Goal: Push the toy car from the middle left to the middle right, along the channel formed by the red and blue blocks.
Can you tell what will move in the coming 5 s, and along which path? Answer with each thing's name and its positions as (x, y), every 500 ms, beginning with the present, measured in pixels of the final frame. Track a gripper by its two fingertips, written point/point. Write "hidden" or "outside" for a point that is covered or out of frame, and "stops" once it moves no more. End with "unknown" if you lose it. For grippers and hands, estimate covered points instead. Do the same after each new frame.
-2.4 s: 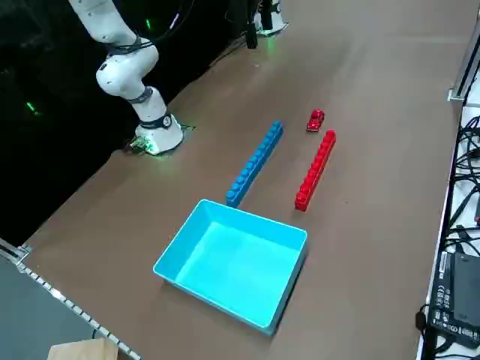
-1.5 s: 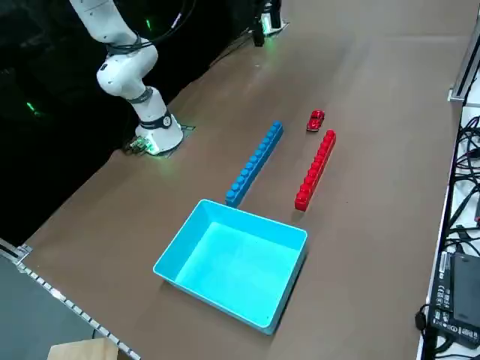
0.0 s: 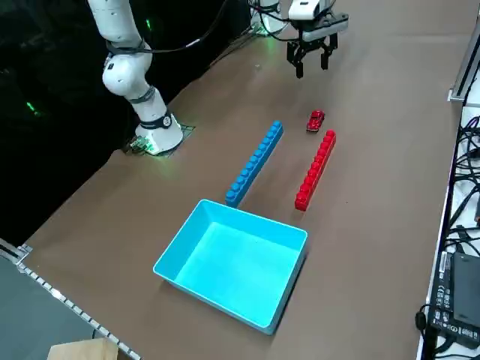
gripper: (300, 78)/(325, 69) (303, 85)/(329, 80) (309, 95)/(335, 94) (310, 104)/(334, 103) (309, 110)/(331, 111) (309, 113)/(330, 114) (309, 116)/(328, 117) (311, 118)/(325, 119) (312, 117)/(323, 119) stops

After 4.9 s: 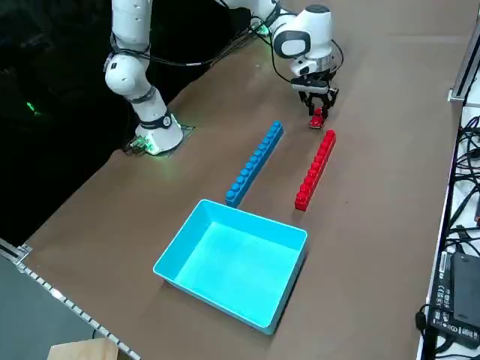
red toy car: (317, 118) (320, 114) (322, 110) (325, 106) (327, 102) (329, 98) (328, 101) (320, 116) (296, 155) (271, 194) (262, 209)
gripper: (313, 115)/(324, 117) (315, 112)/(326, 113) (318, 107)/(329, 108) (320, 103)/(331, 104) (323, 100)/(333, 101) (325, 96)/(336, 96) (324, 94)/(340, 95) (325, 86)/(346, 88) (330, 72)/(353, 73) (328, 58)/(354, 55) (324, 53)/(352, 46)

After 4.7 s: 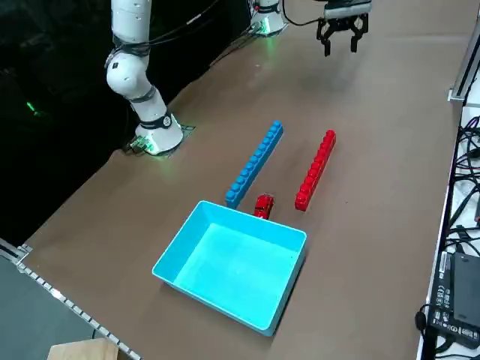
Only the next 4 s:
gripper: (327, 55)/(354, 52) (321, 54)/(349, 46) (311, 62)/(337, 49) (299, 65)/(322, 48) (289, 64)/(309, 46) (278, 58)/(296, 38) (270, 43)/(287, 24) (255, 43)/(272, 27) (245, 40)/(262, 24)

